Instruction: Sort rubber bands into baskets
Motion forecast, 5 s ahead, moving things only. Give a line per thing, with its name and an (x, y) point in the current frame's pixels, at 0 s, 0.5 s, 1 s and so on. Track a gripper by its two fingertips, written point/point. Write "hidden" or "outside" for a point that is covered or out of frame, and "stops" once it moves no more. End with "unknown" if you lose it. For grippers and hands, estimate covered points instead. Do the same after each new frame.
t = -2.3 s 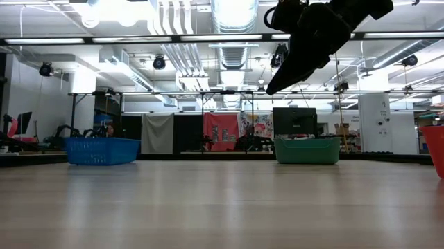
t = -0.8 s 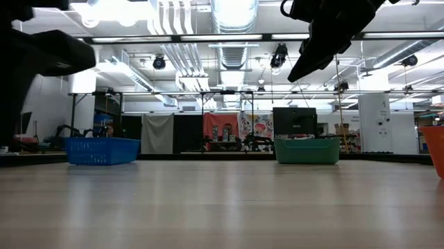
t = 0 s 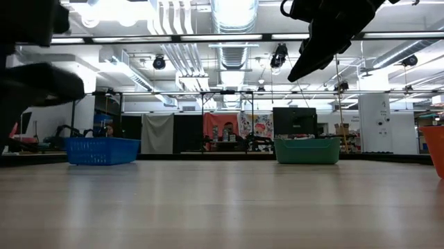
dark brown rubber band: hidden hidden (28, 187) (38, 189) (38, 189) (38, 189) (39, 189) (40, 188) (38, 183) (111, 77) (154, 34)
robot's left gripper: outside outside (80, 125)/(80, 125) (112, 52)/(112, 52) (41, 122)/(11, 118) (63, 149)/(10, 151) (59, 187)/(11, 201) (45, 207)/(28, 215) (34, 184)/(34, 184) (109, 71)/(109, 71) (154, 19)/(154, 19)
robot's right gripper: (293, 74)/(291, 78) (293, 73)/(290, 78) (294, 78)/(291, 82) (275, 75)/(273, 79) (276, 76)/(274, 80) (276, 76)/(274, 80) (276, 76)/(274, 80) (276, 76)/(274, 80) (276, 76)/(274, 80) (269, 65)/(267, 70) (242, 44)/(240, 49)

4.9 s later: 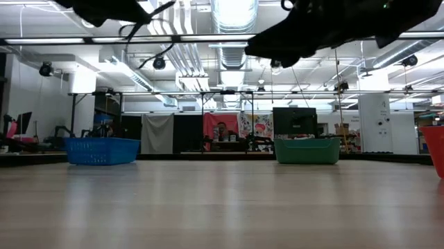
dark brown rubber band: (148, 33) (177, 39) (185, 36) (190, 28) (192, 25) (192, 27) (193, 25) (196, 21) (212, 32) (239, 51) (265, 73)
robot's left gripper: (146, 21)/(146, 21) (182, 28)/(182, 28) (186, 23)/(186, 23) (190, 11)/(190, 11) (191, 9)/(191, 9) (191, 10)/(191, 10) (194, 8)/(194, 8) (196, 1)/(196, 1) (194, 6)/(196, 2) (175, 33)/(180, 27) (164, 47)/(166, 47)
robot's right gripper: (250, 44)/(248, 50) (210, 45)/(209, 50) (191, 42)/(193, 47) (183, 32)/(186, 41) (183, 33)/(185, 42) (183, 30)/(185, 39) (174, 18)/(178, 28) (175, 21)/(177, 25) (178, 35)/(178, 35) (202, 67)/(202, 67) (247, 78)/(247, 78)

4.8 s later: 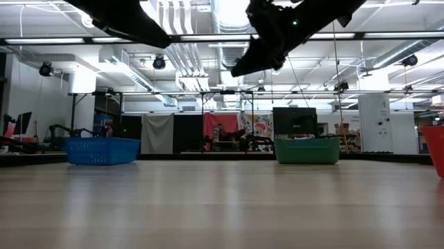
dark brown rubber band: (255, 63) (285, 93) (306, 124) (302, 136) hidden hidden hidden hidden hidden hidden hidden
robot's left gripper: (166, 44)/(169, 42) (164, 47)/(166, 46) (164, 47)/(167, 46) (163, 48)/(167, 45) (105, 64)/(89, 32) outside outside outside (26, 137)/(26, 137) outside outside
robot's right gripper: (230, 74)/(230, 74) (268, 97)/(268, 97) (299, 129)/(299, 129) (293, 131)/(296, 130) (279, 112)/(283, 113) (271, 93)/(272, 96) (271, 88)/(272, 91) (271, 88)/(272, 91) (271, 88)/(271, 90) (267, 86)/(268, 89) (257, 91)/(258, 93)

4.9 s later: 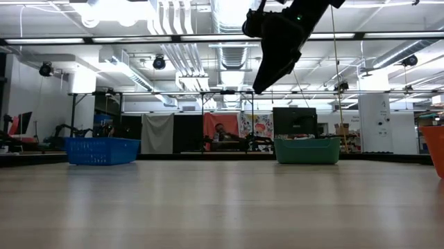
robot's left gripper: outside outside outside outside outside (130, 4)/(126, 1) (174, 4)/outside outside (118, 19)/(110, 13) (107, 36)/(100, 31) (102, 39)/(99, 34)
robot's right gripper: (256, 88)/(257, 91) (257, 96)/(258, 98) (258, 101)/(258, 102) (259, 102)/(259, 103) (246, 93)/(245, 94) (226, 67)/(224, 67) (227, 56)/(225, 58) (258, 37)/(254, 41) (288, 30)/(283, 36) (319, 27)/(313, 34) (351, 23)/(342, 32)

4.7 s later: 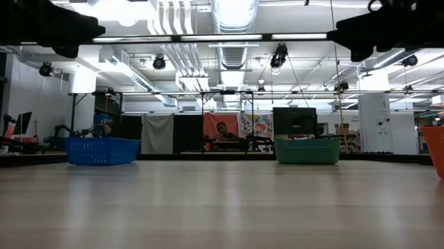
robot's left gripper: (103, 28)/(97, 22) (102, 48)/(99, 45) stops
robot's right gripper: (334, 25)/(327, 33) (358, 26)/(348, 35) (356, 45)/(346, 52) (357, 73)/(347, 78) stops

